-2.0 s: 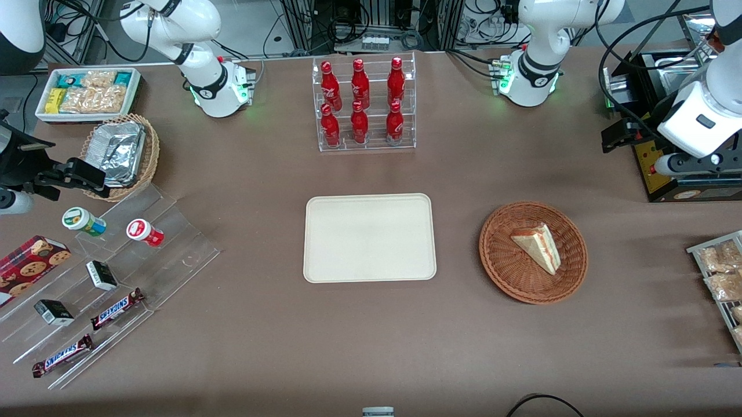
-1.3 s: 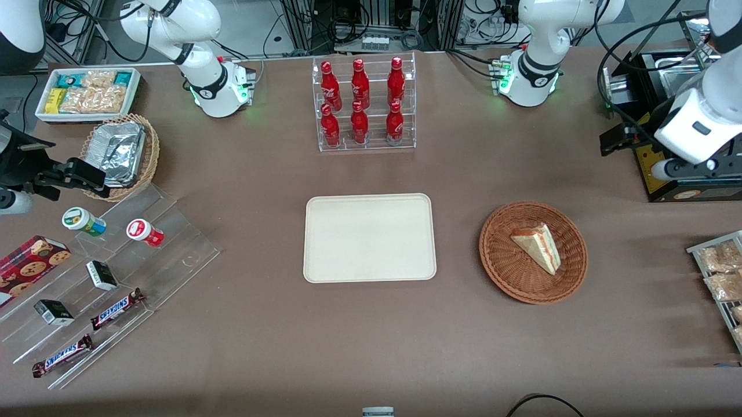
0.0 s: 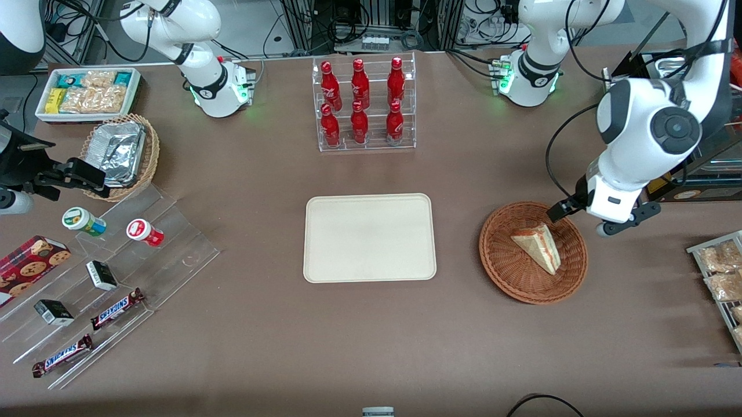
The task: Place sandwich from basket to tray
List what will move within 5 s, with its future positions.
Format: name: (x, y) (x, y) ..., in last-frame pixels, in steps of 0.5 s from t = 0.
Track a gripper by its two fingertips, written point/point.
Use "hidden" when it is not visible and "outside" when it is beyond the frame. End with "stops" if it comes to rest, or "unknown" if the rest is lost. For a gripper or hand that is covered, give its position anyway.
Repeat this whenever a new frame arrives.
triangular sandwich: (538, 247) (538, 247) (538, 247) (538, 247) (538, 247) (541, 246) (549, 244) (543, 242) (500, 242) (460, 238) (426, 237)
gripper: (553, 219)/(584, 204) (544, 233)/(570, 214) (532, 241)/(556, 222) (525, 245)/(548, 226) (529, 242)/(541, 232) (533, 240)/(539, 235) (545, 234)/(549, 231) (541, 231)/(546, 228) (494, 221)/(500, 220) (459, 213)/(465, 214) (425, 216)/(431, 217)

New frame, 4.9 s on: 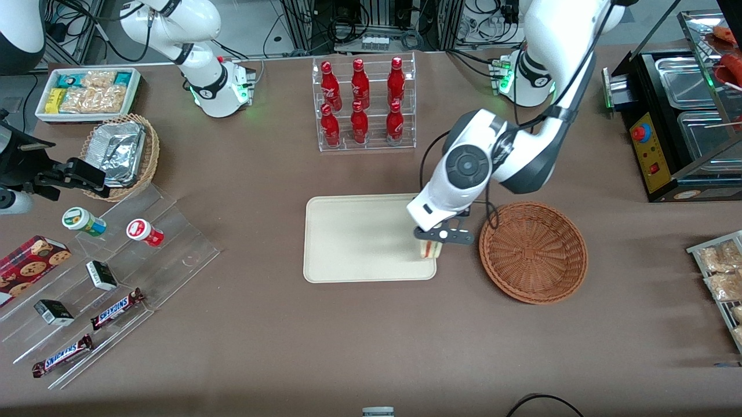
triangular sandwich: (431, 236) (409, 237) (396, 241) stops
gripper: (432, 215)/(438, 216) (410, 219)/(416, 219) (397, 226)/(403, 226) (394, 229)/(399, 230) (385, 229)/(406, 230) (380, 230)/(411, 230) (383, 232)/(416, 232) (401, 239)/(437, 236) (455, 242)/(494, 236) (508, 234)/(549, 226) (566, 212)/(610, 204)

